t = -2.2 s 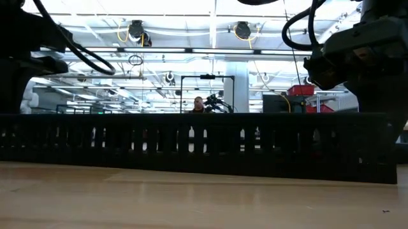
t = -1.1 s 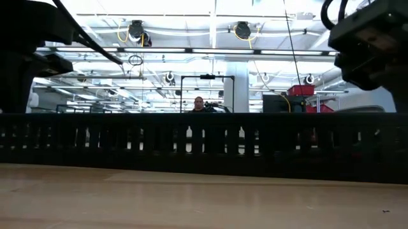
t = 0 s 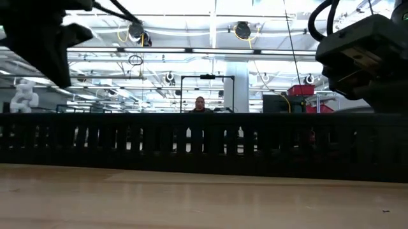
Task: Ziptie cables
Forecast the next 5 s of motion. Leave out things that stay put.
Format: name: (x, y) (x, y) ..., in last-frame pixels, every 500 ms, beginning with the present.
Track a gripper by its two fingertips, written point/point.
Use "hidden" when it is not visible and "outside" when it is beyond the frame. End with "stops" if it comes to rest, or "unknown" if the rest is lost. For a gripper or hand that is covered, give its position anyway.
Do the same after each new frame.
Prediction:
black slotted cable tray: (194, 144) (194, 144) (194, 144) (184, 143) (172, 141) (163, 141) stops
black zip tie: hidden hidden (400, 99) (386, 95) (369, 90) (357, 87) stops
robot's left gripper: (67, 88)/(67, 88) outside outside outside outside outside outside outside (111, 40)/(111, 40) (114, 45)/(114, 45) (114, 51)/(114, 51)
robot's right gripper: (397, 177)/(397, 177) (390, 177)/(390, 177) outside (339, 160)/(339, 160) (320, 82)/(320, 82) outside outside outside outside outside (367, 27)/(367, 27)

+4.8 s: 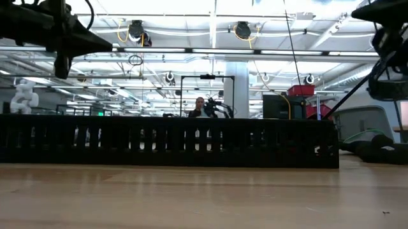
robot's left gripper: (115, 48)/(115, 48) (113, 52)/(113, 52) (112, 54)/(112, 54) (112, 58)/(112, 58) (110, 64)/(110, 64) (66, 95)/(66, 95) (91, 113)/(91, 113) (103, 110)/(103, 110) (109, 114)/(109, 114) (104, 117)/(104, 117) (101, 121)/(101, 121)
robot's right gripper: (354, 11)/(354, 11) (376, 44)/(376, 44) (336, 82)/(336, 82) (340, 97)/(340, 97) (363, 100)/(363, 100) (366, 102)/(366, 102) (364, 102)/(364, 102) (362, 104)/(362, 104) (353, 109)/(353, 109) (319, 115)/(319, 115) (328, 100)/(328, 100)

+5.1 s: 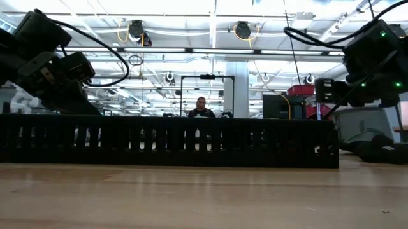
robot's left gripper: (100, 121)/(100, 121) (96, 127)/(96, 127) (96, 126)/(96, 126) (96, 126)/(96, 126) (96, 125)/(96, 125) (96, 125)/(96, 125) (96, 125)/(96, 125) (100, 111)/(100, 111) (93, 45)/(93, 45) stops
robot's right gripper: (328, 98)/(328, 98) (311, 108)/(311, 108) (312, 65)/(312, 65) (322, 47)/(322, 47) (314, 57)/(314, 57) (324, 51)/(324, 51) stops

